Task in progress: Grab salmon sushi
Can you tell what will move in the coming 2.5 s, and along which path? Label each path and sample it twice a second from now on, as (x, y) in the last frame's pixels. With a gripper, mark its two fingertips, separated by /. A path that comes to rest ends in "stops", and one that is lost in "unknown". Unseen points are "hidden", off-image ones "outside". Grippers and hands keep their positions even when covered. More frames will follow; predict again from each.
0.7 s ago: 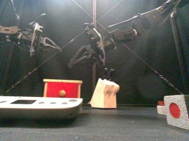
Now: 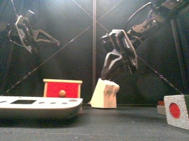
left gripper: (59, 44)/(58, 45) (54, 48)/(53, 50) (53, 50)/(52, 52) (53, 51)/(51, 53) (52, 52)/(51, 54) (52, 52)/(50, 54)
right gripper: (102, 79)/(104, 80) (131, 79)/(134, 80) (152, 80)/(156, 80) (162, 91)/(169, 90) (162, 103)/(178, 102) (164, 112)/(181, 110)

